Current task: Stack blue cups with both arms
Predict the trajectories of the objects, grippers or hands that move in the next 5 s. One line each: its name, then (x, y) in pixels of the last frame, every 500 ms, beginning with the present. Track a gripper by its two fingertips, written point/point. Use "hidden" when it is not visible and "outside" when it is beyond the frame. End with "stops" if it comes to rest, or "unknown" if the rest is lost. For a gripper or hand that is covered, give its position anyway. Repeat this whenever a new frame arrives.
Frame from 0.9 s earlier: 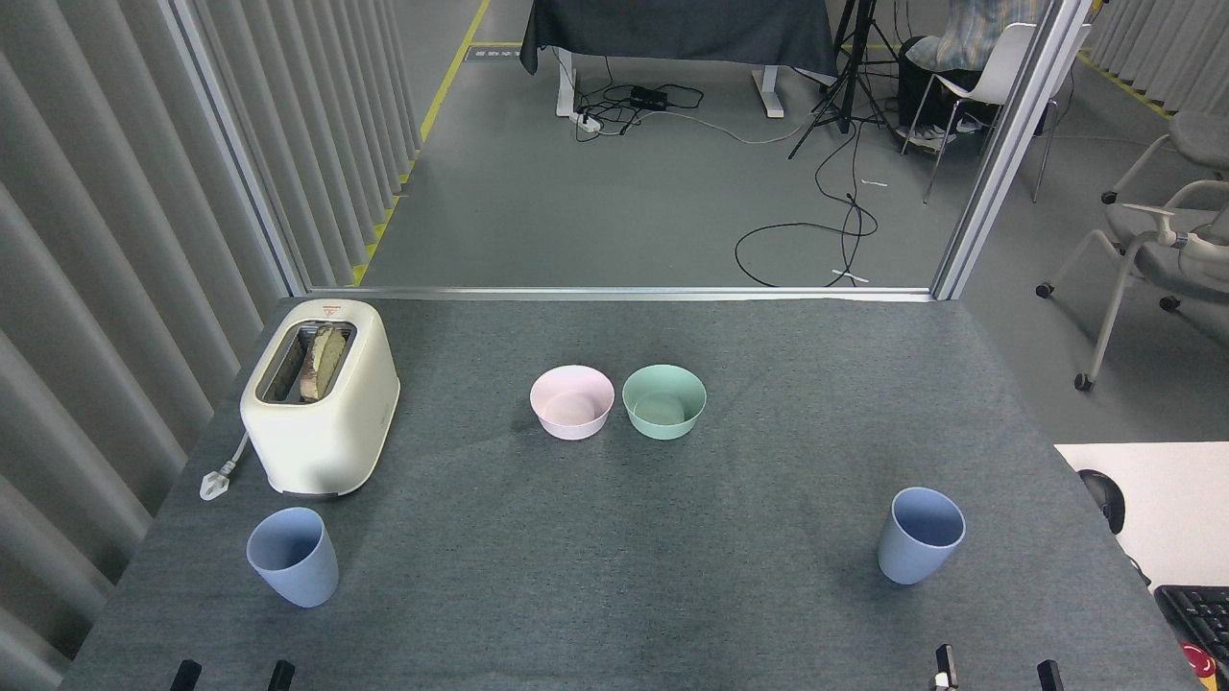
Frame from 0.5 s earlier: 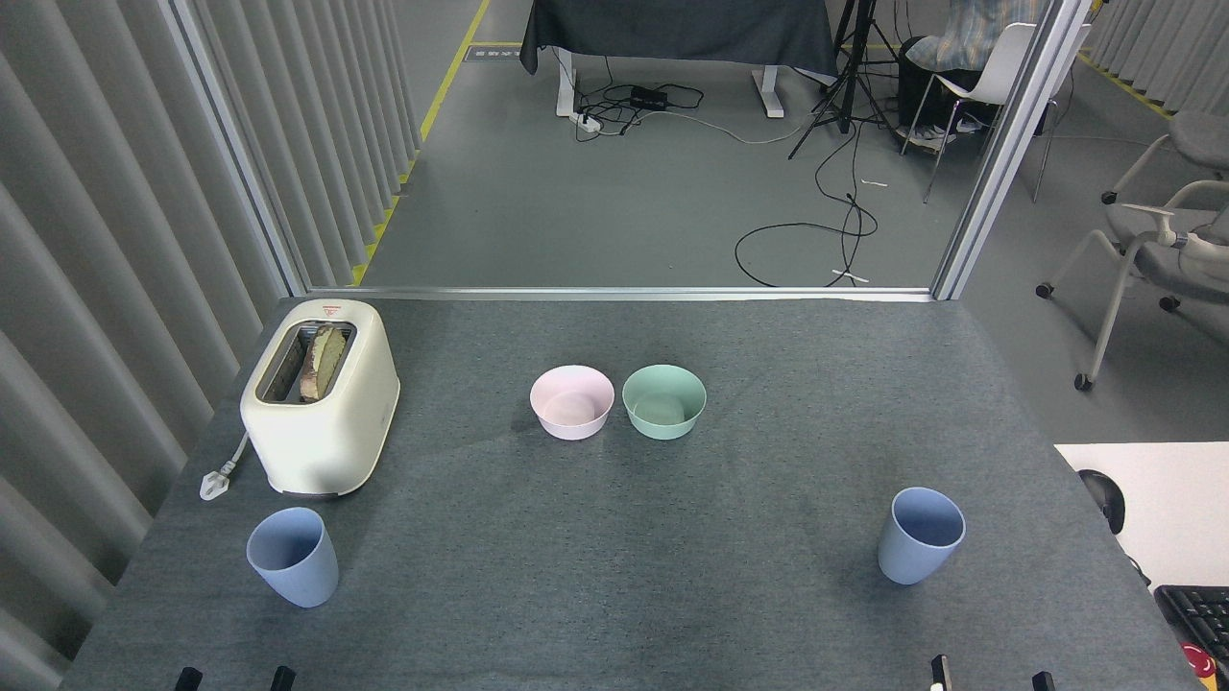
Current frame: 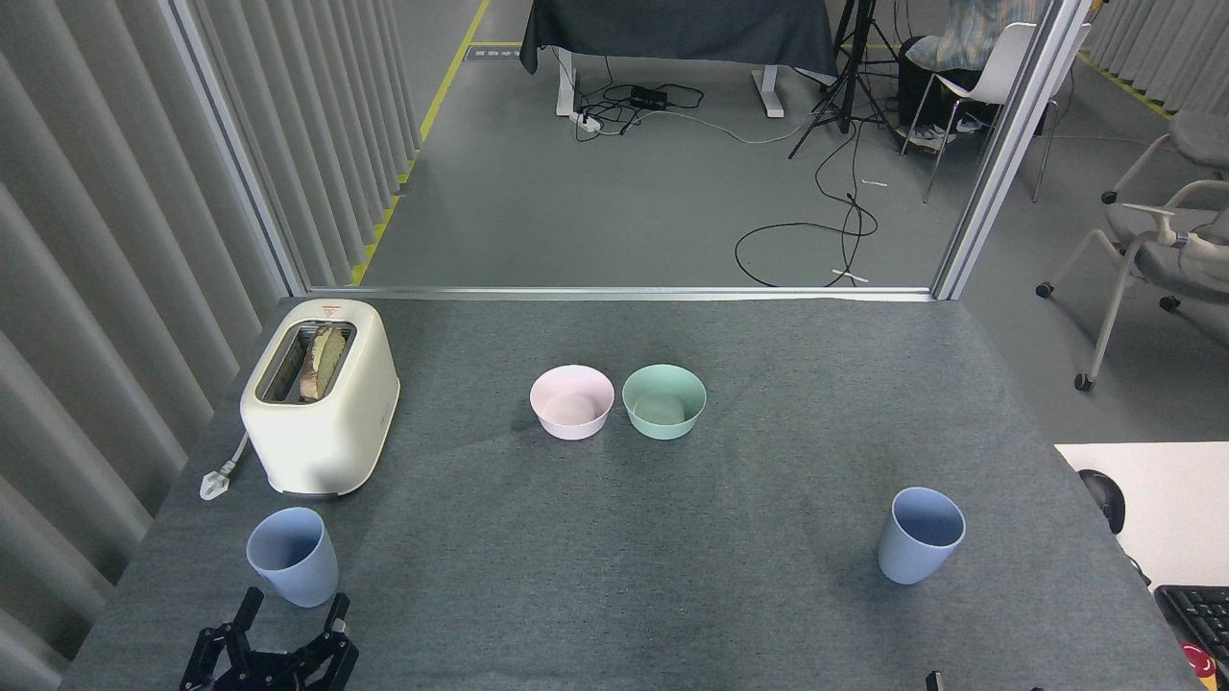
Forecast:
blue cup: (294, 557) (292, 555) (292, 555) (325, 544) (482, 593) (609, 631) stops
robot's left gripper: (256, 585)/(335, 589) (261, 572)/(339, 573) (250, 559)/(326, 556) (306, 532)/(339, 534) (503, 605)/(533, 627) (585, 598)/(643, 651) (576, 601)/(638, 658) (532, 612)/(594, 666) (268, 616)/(346, 626) (187, 603)/(272, 593) (192, 602)/(276, 592)
robot's right gripper: (1037, 685)/(942, 670) (1039, 685)/(943, 670) (1037, 683)/(942, 667) (1036, 681)/(941, 666) (1036, 681)/(941, 665) (1038, 679)/(942, 663) (1036, 679)/(941, 663) (1035, 670)/(940, 655) (1030, 649)/(936, 635) (1009, 618)/(922, 602) (966, 561)/(887, 548)

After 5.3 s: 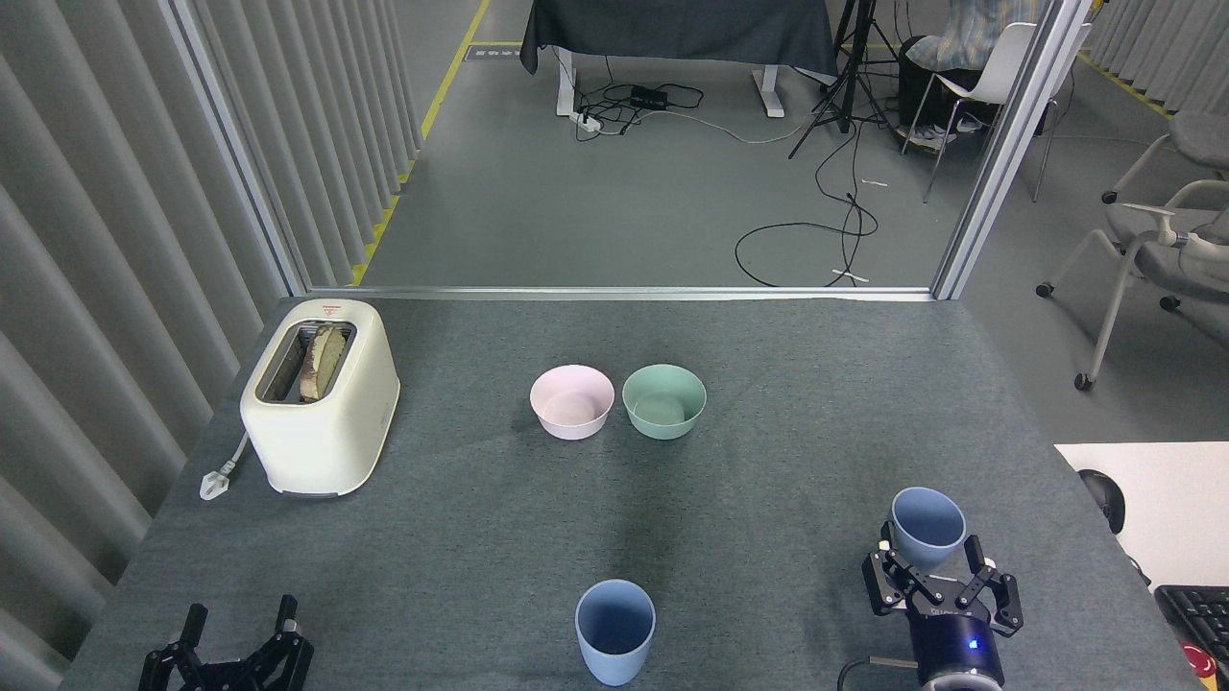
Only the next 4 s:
blue cup: (920, 534) (915, 528) (819, 541) (664, 573) (625, 579) (607, 579) (605, 581) (612, 596) (617, 605)
robot's right gripper: (972, 533)/(894, 521) (938, 505)/(892, 499) (881, 481)/(848, 486) (658, 538)/(627, 552) (621, 539)/(591, 555) (615, 539)/(580, 558) (610, 544)/(575, 563) (645, 539)/(561, 584) (830, 511)/(743, 527)

